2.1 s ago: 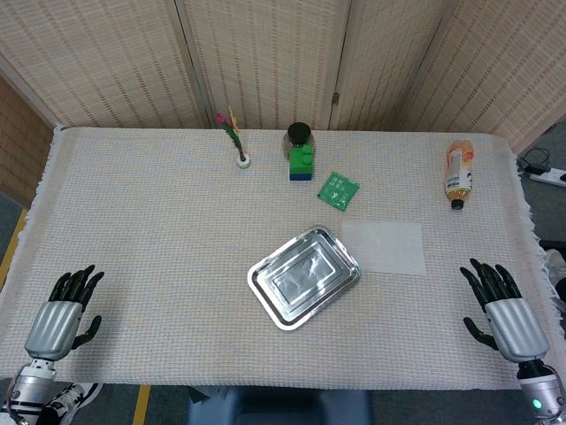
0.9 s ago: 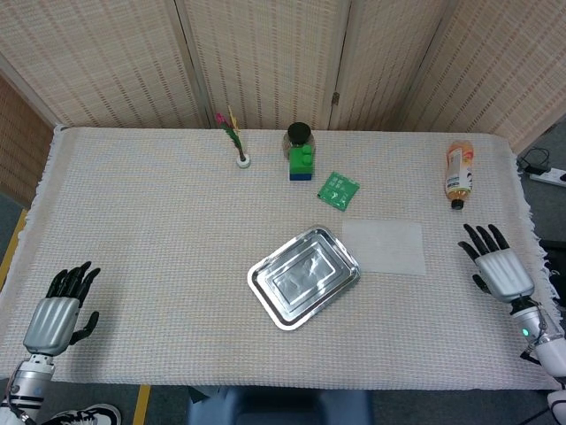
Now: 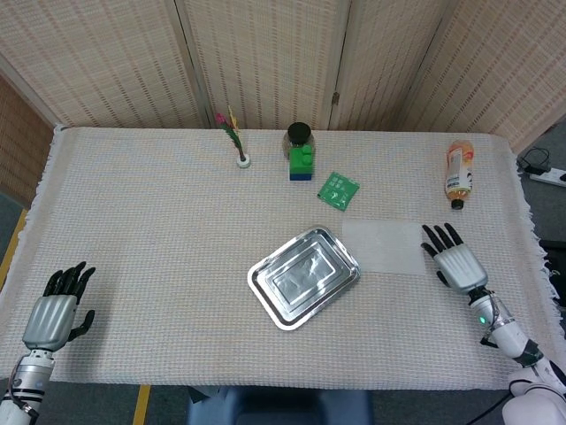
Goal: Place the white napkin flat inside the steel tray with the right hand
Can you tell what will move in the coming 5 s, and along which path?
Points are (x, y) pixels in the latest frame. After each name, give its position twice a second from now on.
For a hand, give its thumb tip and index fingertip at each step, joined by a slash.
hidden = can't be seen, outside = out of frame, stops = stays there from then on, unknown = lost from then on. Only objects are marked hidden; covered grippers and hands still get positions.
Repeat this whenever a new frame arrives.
white napkin: (384, 247) (384, 247) (384, 247) (385, 246) (387, 245) (391, 244) (378, 241) (337, 252) (295, 273) (306, 286) (311, 282)
left robot hand: (92, 311)/(95, 268) (92, 311)/(94, 268) (88, 307)/(90, 263) (88, 306)/(90, 264) (87, 305)/(88, 263) (88, 306)/(89, 263) (89, 307)/(90, 263) (84, 307)/(83, 262) (76, 305)/(73, 260) (79, 305)/(77, 260) (80, 305)/(80, 260)
right robot hand: (438, 272)/(422, 243) (432, 270)/(417, 243) (426, 267)/(410, 241) (425, 268)/(409, 244) (407, 250)/(402, 228) (417, 239)/(413, 217) (412, 214)/(410, 186) (366, 212)/(361, 183) (314, 233)/(303, 206) (323, 242)/(312, 216) (338, 266)/(320, 237)

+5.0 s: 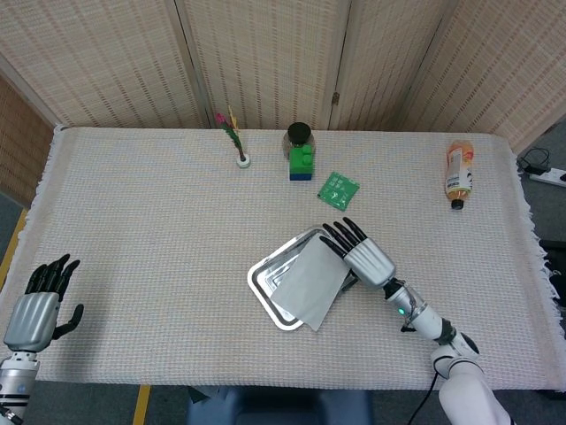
white napkin: (311, 282) (313, 282) (310, 286) (317, 291) (311, 290) (304, 285) (303, 282) stops
right robot hand: (338, 266)/(320, 237) (348, 273)/(326, 245) (340, 274)/(311, 249) (356, 274)/(325, 246) (353, 281)/(322, 247) (348, 283)/(316, 247) (351, 293)/(315, 256) (364, 312)/(325, 273) (378, 325)/(341, 285) (381, 319)/(347, 280) (371, 323)/(337, 285)

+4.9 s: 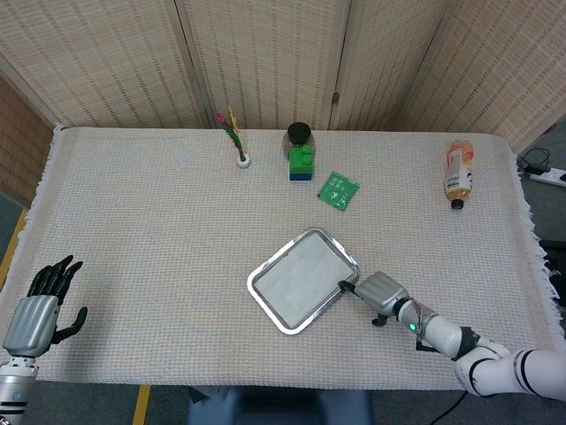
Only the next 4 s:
right robot hand: (373, 322)/(340, 283) (374, 318)/(342, 277) (394, 302)/(369, 251) (396, 313)/(371, 263) (341, 315)/(305, 274) (316, 322)/(280, 283) (319, 325)/(285, 286) (323, 314)/(290, 271) (390, 303)/(372, 254)

